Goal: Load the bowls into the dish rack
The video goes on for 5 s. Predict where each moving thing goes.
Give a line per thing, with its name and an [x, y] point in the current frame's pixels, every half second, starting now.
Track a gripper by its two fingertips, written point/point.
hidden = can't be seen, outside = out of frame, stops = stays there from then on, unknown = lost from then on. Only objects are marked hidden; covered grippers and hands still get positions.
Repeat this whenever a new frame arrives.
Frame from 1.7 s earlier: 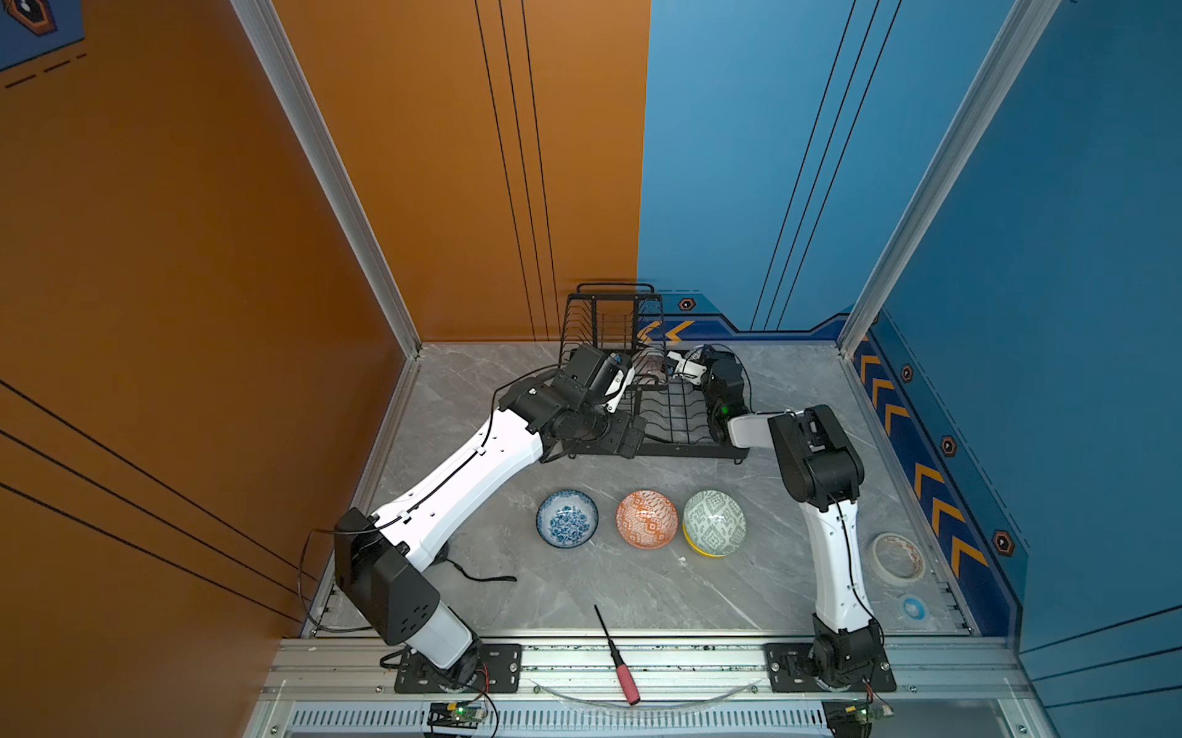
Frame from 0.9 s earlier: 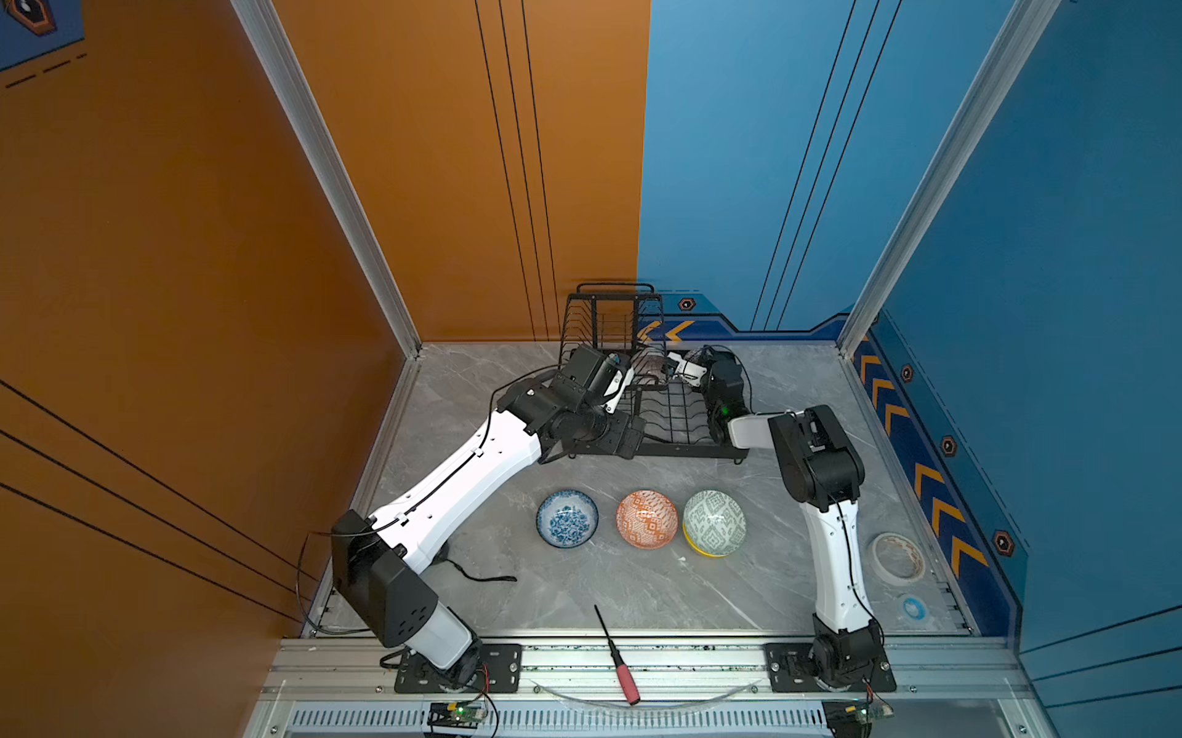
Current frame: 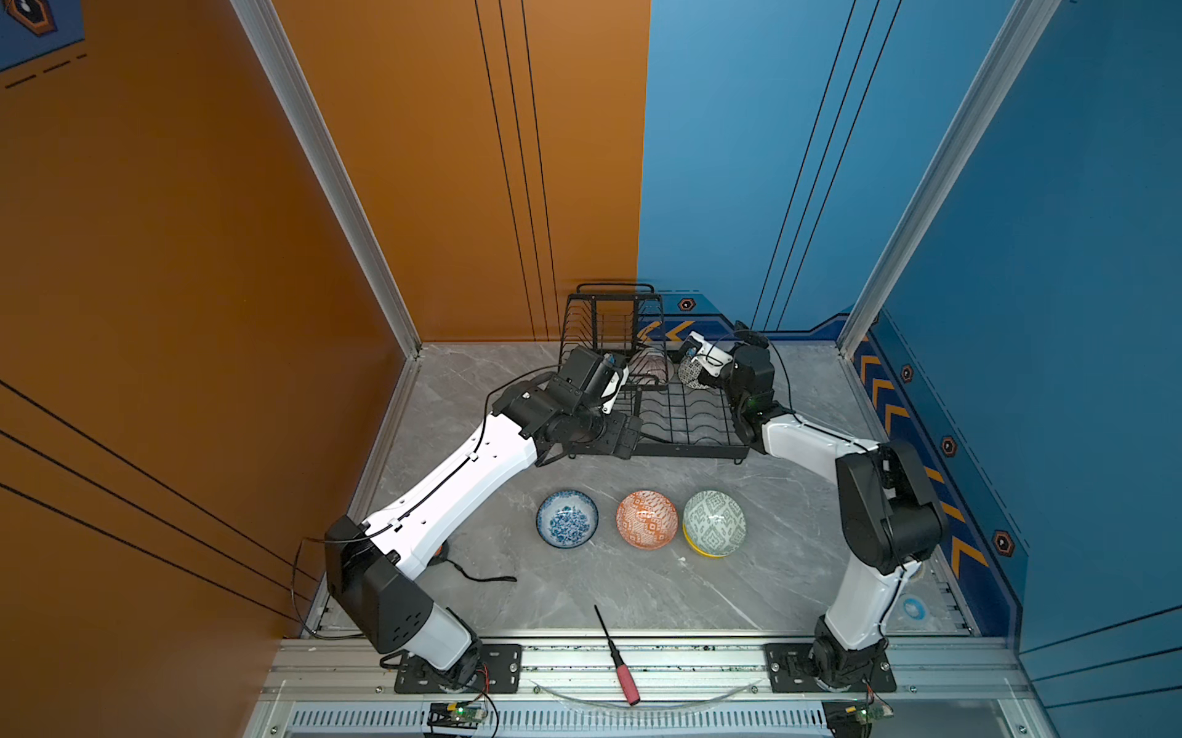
left gripper: [639, 424]/[628, 456] [632, 430]/[619, 461] [633, 445]/[621, 476] [654, 476]/[639, 511] [691, 499]/[673, 531] [704, 504]/[687, 531] [711, 506]/[695, 532] [710, 507]/[698, 525] stops
right gripper: [702, 378]/[726, 387] [698, 389]/[717, 413] [714, 403]/[729, 432] [712, 402]/[727, 434] [710, 394]/[723, 427] [713, 399]/[728, 430] [717, 401]/[730, 434] stops

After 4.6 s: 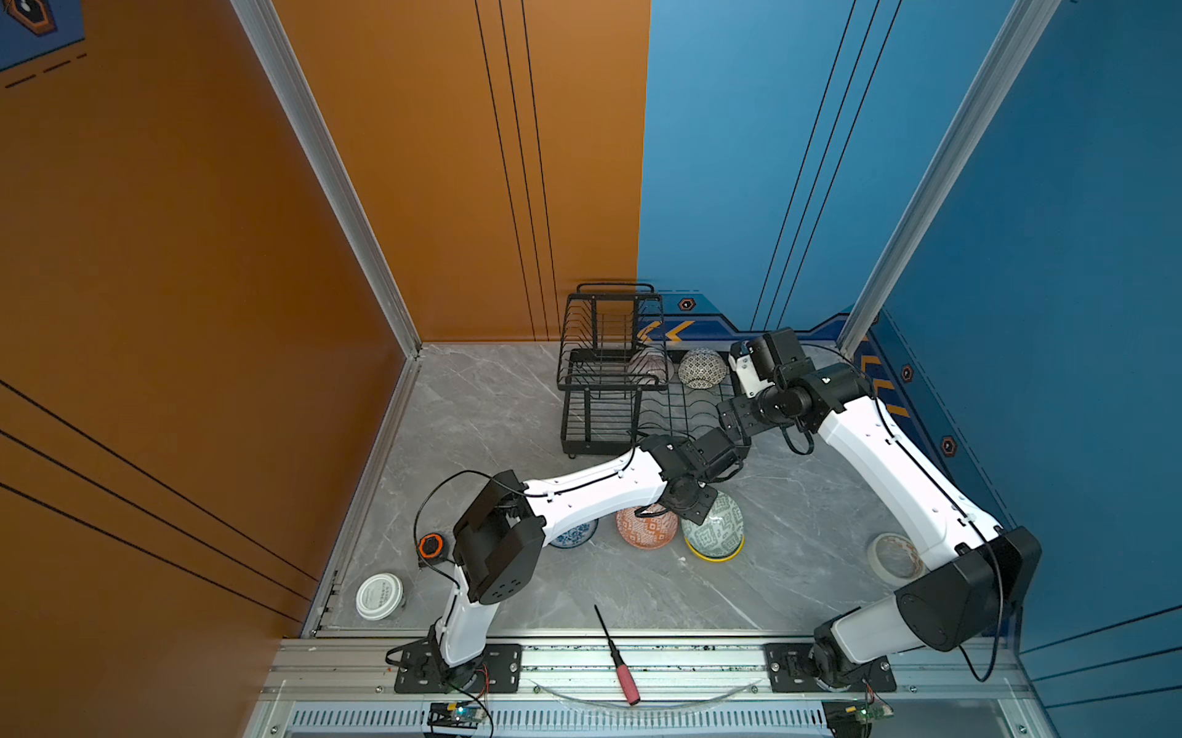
green patterned bowl: [711, 524] [714, 526] [715, 528] [714, 528] [713, 530] [715, 522] [707, 491] [699, 456] [679, 447] [666, 444] [656, 441]
left gripper: [711, 506]/[700, 524] [714, 507]/[703, 526] [715, 509]/[702, 530] [714, 511]/[702, 530] [713, 511]/[702, 530] [714, 505]/[703, 523] [703, 479]/[692, 494] [692, 448]/[681, 465] [670, 441]/[660, 458] [656, 439]/[647, 456] [645, 437]/[636, 454]
right gripper: [718, 406]/[733, 439] [720, 406]/[733, 439] [722, 406]/[737, 439] [723, 406]/[737, 439] [725, 406]/[739, 439] [737, 400]/[747, 434] [750, 392]/[756, 427] [716, 425]/[729, 456] [688, 432]/[700, 462] [679, 433]/[687, 456] [673, 434]/[678, 449]

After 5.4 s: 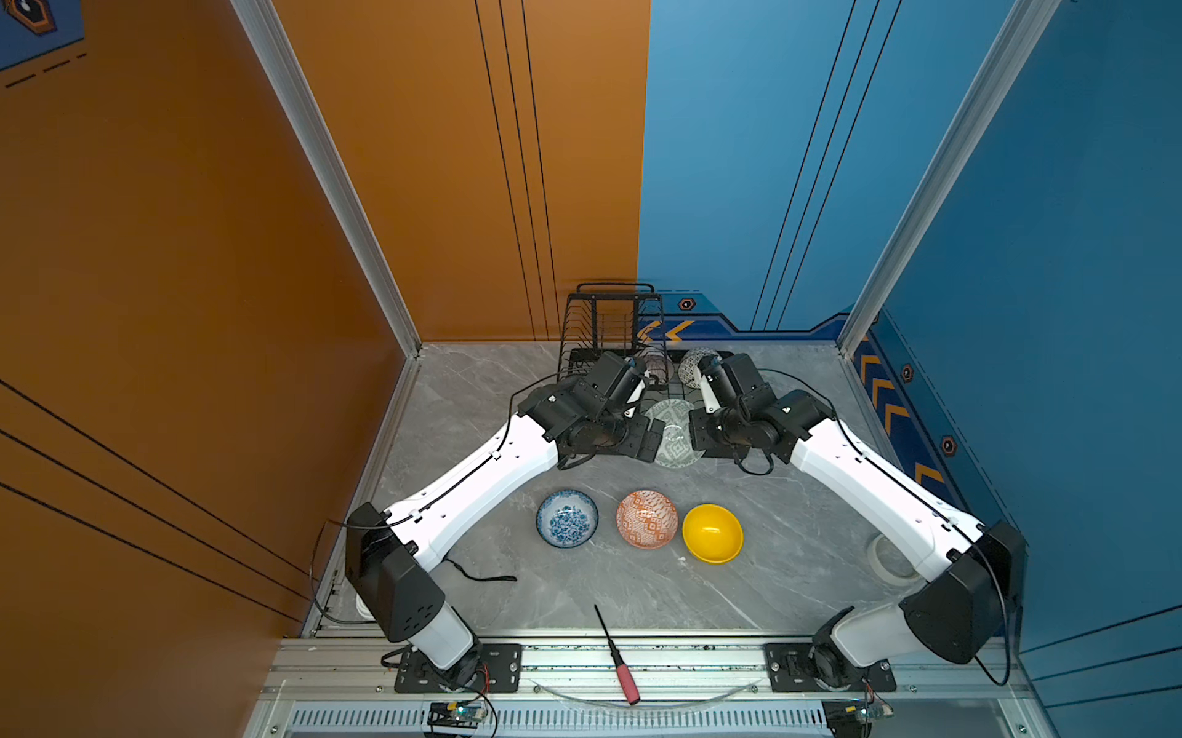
green patterned bowl: [670, 434] [705, 422] [709, 415] [702, 408] hidden hidden hidden hidden hidden hidden [646, 382]
left gripper: [663, 428]/[650, 461] [657, 431]/[642, 464] [652, 428]/[638, 461] [648, 424]/[635, 457] stops
right gripper: [691, 426]/[696, 439] [718, 421]/[726, 430] [717, 420]/[726, 426] [705, 411]/[714, 416] [694, 406]/[704, 411] [685, 399]/[694, 405] [670, 395]/[680, 400] [664, 393]/[673, 398] [658, 391]/[667, 397] stops

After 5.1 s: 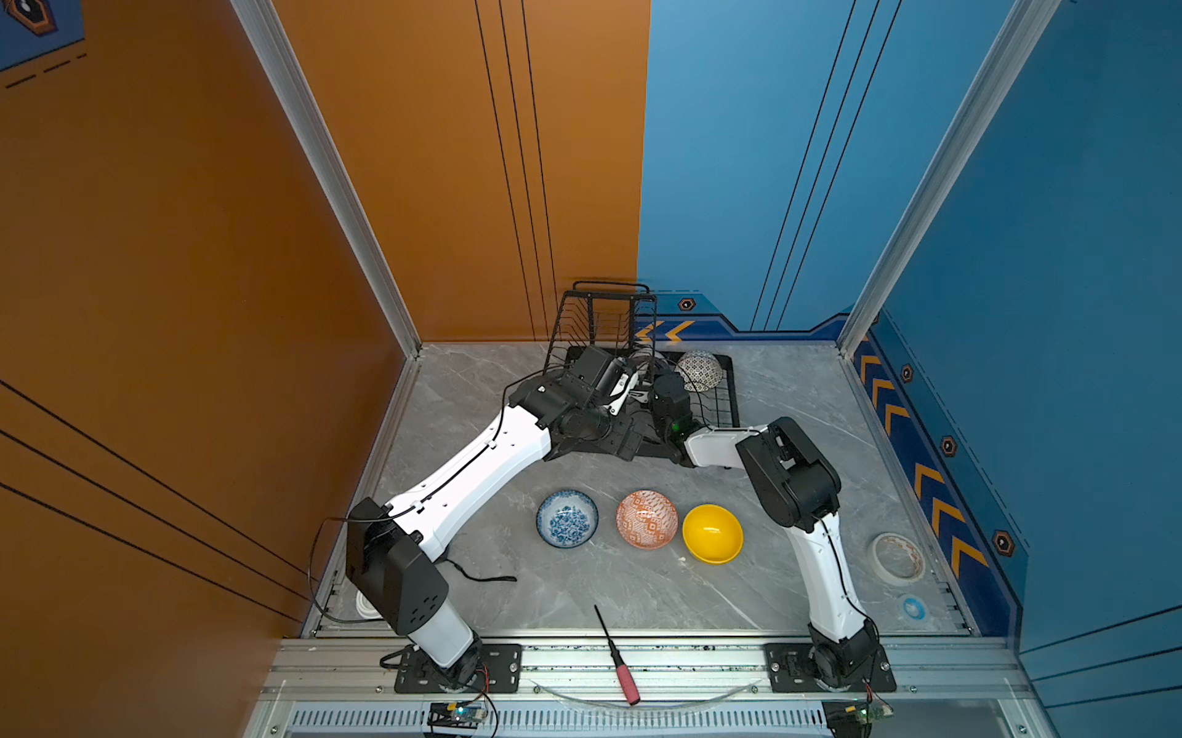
left gripper: [641, 430]/[626, 459] [641, 430]/[626, 460] [642, 431]/[627, 461] [643, 432]/[628, 461] [642, 432]/[627, 461] [641, 432]/[626, 461] [631, 439]/[617, 469] [606, 457]/[595, 489] [581, 474]/[572, 509] [569, 487]/[562, 521] [567, 495]/[560, 528]
right gripper: [652, 393]/[661, 399] [652, 394]/[663, 399] [651, 395]/[666, 401] [652, 398]/[671, 404] [664, 405]/[684, 411] [675, 413]/[696, 418] [684, 416]/[706, 425] [692, 415]/[712, 431] [699, 414]/[718, 437] stops

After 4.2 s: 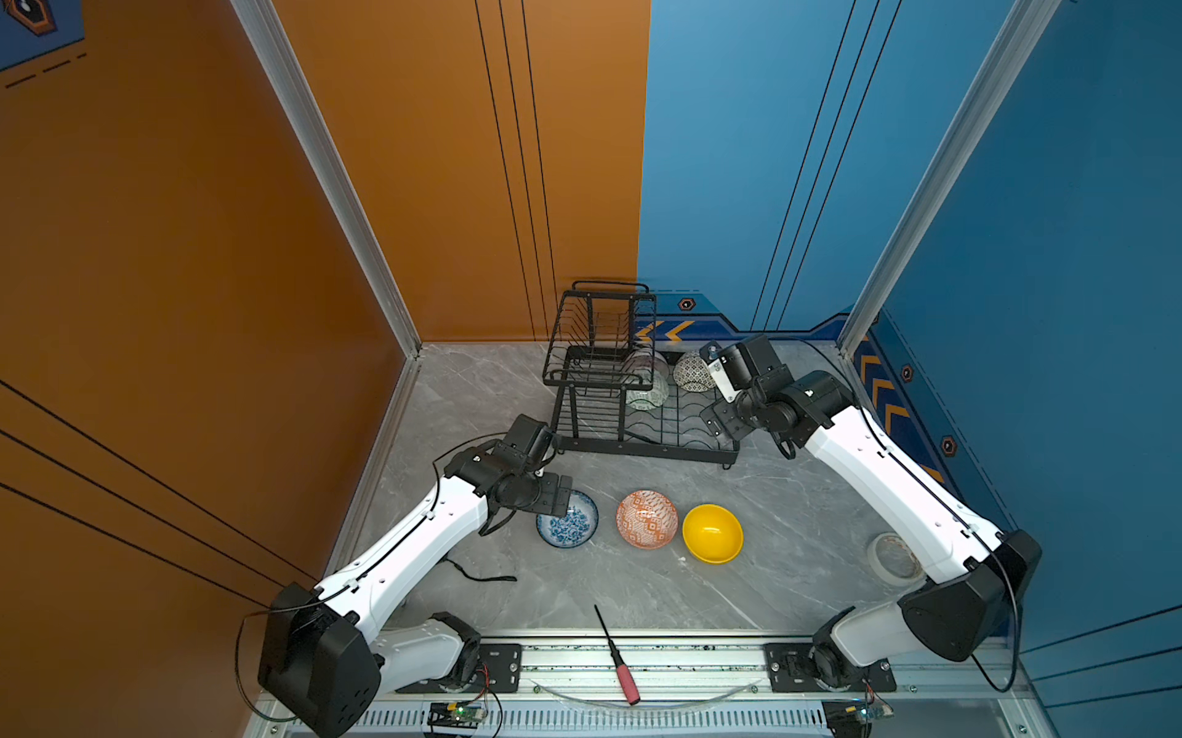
blue floral bowl: [567, 518] [567, 518] [567, 518] [567, 518] [567, 518] [567, 518] [572, 518] [574, 520] [581, 506] [605, 483] [635, 460]
left gripper: [571, 482]/[563, 517] [569, 490]/[561, 524] [566, 499]/[559, 531] [564, 506]/[557, 534] [560, 510]/[551, 532] [560, 514]/[550, 528] [561, 512]/[552, 525] [561, 512]/[552, 525] [565, 499]/[556, 512] [588, 477]/[579, 490] [619, 454]/[609, 466]
right gripper: [702, 413]/[720, 439] [704, 416]/[722, 442] [706, 419]/[725, 445] [705, 421]/[723, 448] [701, 421]/[719, 450] [697, 421]/[715, 450] [696, 422]/[715, 451] [696, 424]/[716, 453] [696, 424]/[717, 454] [687, 425]/[707, 456] [670, 432]/[689, 461]

